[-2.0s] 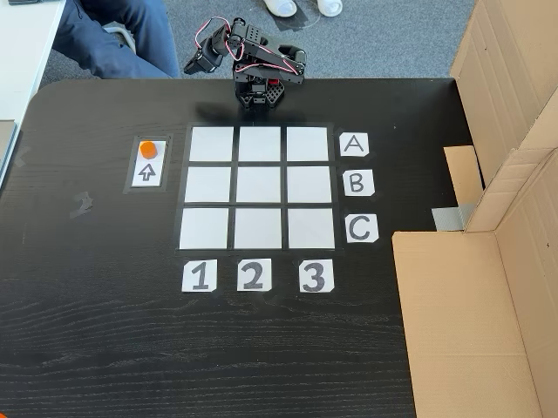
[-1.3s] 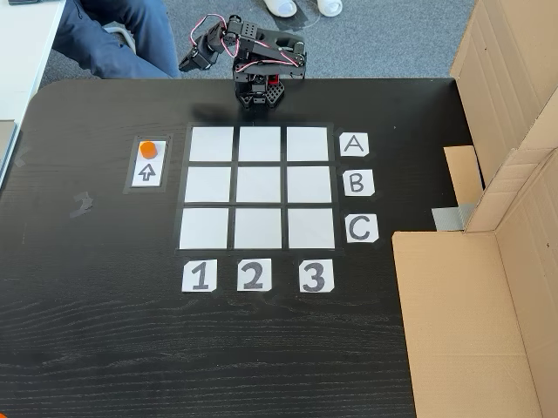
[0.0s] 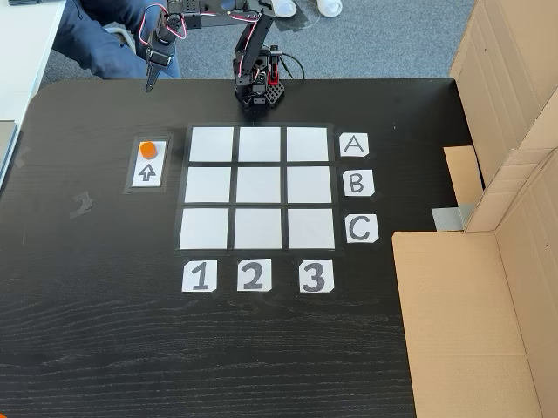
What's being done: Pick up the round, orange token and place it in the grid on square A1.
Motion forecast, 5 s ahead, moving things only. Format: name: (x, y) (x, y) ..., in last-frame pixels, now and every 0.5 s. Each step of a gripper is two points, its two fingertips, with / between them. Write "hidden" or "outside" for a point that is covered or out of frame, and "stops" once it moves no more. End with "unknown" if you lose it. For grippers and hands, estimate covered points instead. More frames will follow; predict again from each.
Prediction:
round orange token: (148, 150) (148, 150) (148, 150) (148, 150) (148, 150) (148, 150) (148, 150) (148, 150) (148, 150) (148, 150) (143, 138)
black robot gripper: (147, 91)/(151, 84) (141, 115)/(143, 104) (137, 139)/(141, 125) (143, 157)/(145, 141) (148, 162)/(149, 147) (149, 159)/(149, 145) (149, 156)/(149, 143) (149, 157)/(149, 145) (146, 161)/(147, 146) (146, 159)/(147, 147) (139, 146)/(142, 136)

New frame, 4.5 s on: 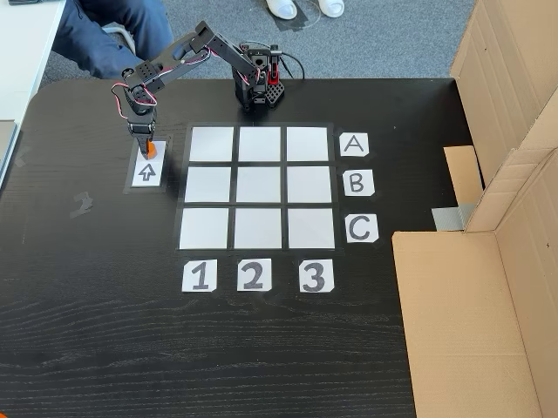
round orange token: (148, 150) (143, 138) (138, 127) (142, 104) (177, 112) (204, 120) (211, 126) (209, 130) (204, 132) (208, 137) (212, 139)
black robot gripper: (146, 159)/(147, 147) (139, 146)/(142, 136) (133, 134)/(137, 124) (136, 110)/(141, 101) (175, 118)/(178, 109) (204, 126)/(205, 117) (212, 132)/(211, 122) (210, 135)/(210, 126) (204, 137)/(205, 128) (209, 142)/(209, 133) (213, 144)/(212, 135)

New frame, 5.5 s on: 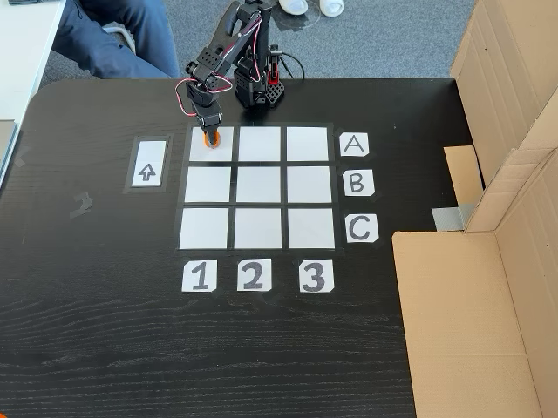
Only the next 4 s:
black robot gripper: (213, 145)/(212, 135) (210, 152)/(207, 134) (181, 128)/(183, 113) (156, 70)/(160, 66) (168, 54)/(171, 54) (177, 67)/(180, 67) (185, 77)/(187, 78) stops

